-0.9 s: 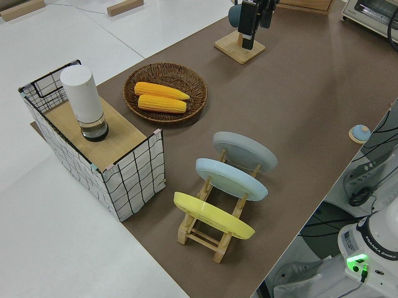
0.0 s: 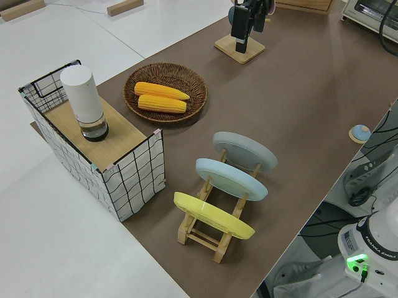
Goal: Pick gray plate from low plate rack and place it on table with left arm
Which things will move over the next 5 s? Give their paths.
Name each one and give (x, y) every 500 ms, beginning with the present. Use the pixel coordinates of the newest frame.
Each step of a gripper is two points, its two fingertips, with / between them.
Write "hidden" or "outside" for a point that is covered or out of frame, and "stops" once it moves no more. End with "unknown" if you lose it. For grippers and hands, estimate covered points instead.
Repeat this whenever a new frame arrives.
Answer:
gray plate: (245, 152) (245, 152) (245, 152) (245, 152) (245, 152) (245, 152) (245, 151) (246, 149) (248, 142) (250, 134) (260, 117)
black robot gripper: (241, 52)/(258, 31) (239, 54)/(256, 33) (236, 64)/(253, 45) (232, 85)/(250, 71) (232, 109)/(250, 98) (236, 132)/(252, 122) (238, 141)/(248, 134) (241, 147)/(246, 142) (243, 138)/(248, 133) (246, 130)/(251, 125) (255, 116)/(260, 110)

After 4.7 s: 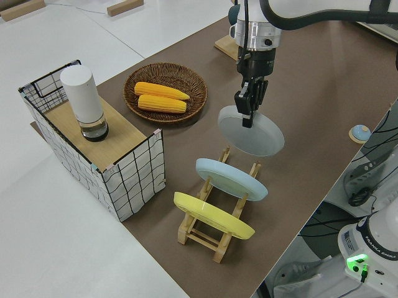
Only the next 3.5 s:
gray plate: (251, 131) (267, 105) (277, 96) (279, 109) (280, 123) stops
black robot gripper: (247, 126)/(252, 121) (263, 106)/(266, 101) (272, 101)/(274, 97) (273, 118)/(273, 117) (273, 134)/(272, 138) (265, 110)/(270, 106) (256, 85)/(267, 73) (249, 63)/(265, 43)

